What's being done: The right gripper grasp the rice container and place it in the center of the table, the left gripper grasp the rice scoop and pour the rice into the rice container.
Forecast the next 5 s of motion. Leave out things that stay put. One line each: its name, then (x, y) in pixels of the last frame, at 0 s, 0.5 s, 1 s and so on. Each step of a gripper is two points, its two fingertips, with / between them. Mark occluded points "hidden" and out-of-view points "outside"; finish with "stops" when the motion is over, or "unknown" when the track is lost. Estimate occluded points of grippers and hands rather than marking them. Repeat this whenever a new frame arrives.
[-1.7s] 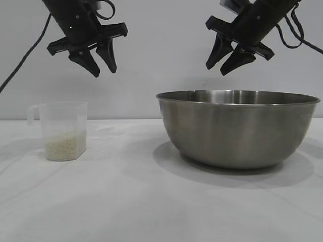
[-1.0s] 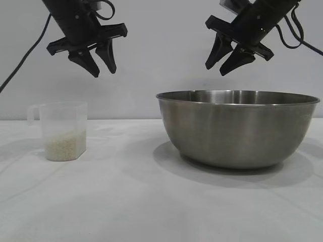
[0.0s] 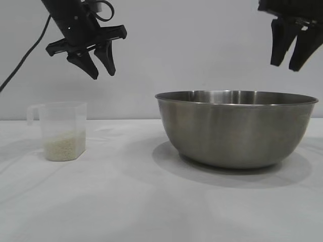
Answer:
stainless steel bowl: (238, 128) (236, 128) (234, 128) (224, 130) (211, 133) (197, 135) stops
right gripper: (276, 65)/(294, 70) (282, 85)/(295, 86) (288, 105)/(297, 103) (281, 97)/(294, 95) (271, 79)/(289, 80) (260, 61)/(285, 64) outside outside outside outside outside

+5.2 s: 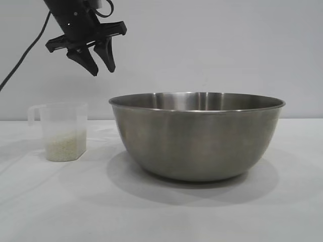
left gripper: (95, 75)/(113, 72) (95, 75)/(112, 71) (94, 72)/(111, 69) (86, 40)/(103, 37) outside outside (19, 99)/(13, 97) (23, 119)/(18, 115) (31, 134)/(27, 126) (38, 130)/(35, 124) (44, 122)/(39, 123)

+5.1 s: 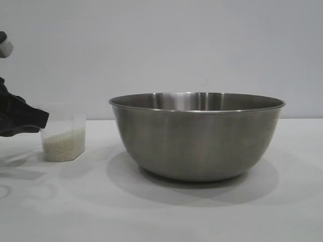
clear plastic measuring cup: (61, 131) (78, 96) (110, 52) (147, 47) (170, 68) (174, 71) (177, 74) (178, 76) (180, 52) (148, 30) (87, 80)
left gripper: (46, 120)/(40, 123) (66, 83)/(64, 80) (103, 33)/(102, 26) (153, 17)/(151, 12) (180, 40)/(184, 33) (188, 45)/(193, 38) (196, 50)/(201, 43) (200, 53)/(205, 46) (200, 50)/(205, 44) (115, 27)/(114, 23) (84, 66)/(80, 65)

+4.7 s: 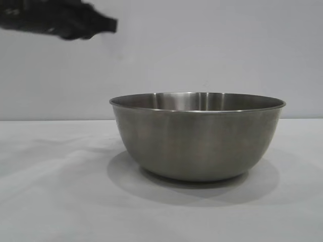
clear plastic measuring cup: (119, 37) (69, 104) (57, 131) (56, 132) stops
left gripper: (115, 27)/(114, 23) (66, 88)/(61, 89) (52, 113)/(47, 115) outside outside outside outside outside outside outside outside

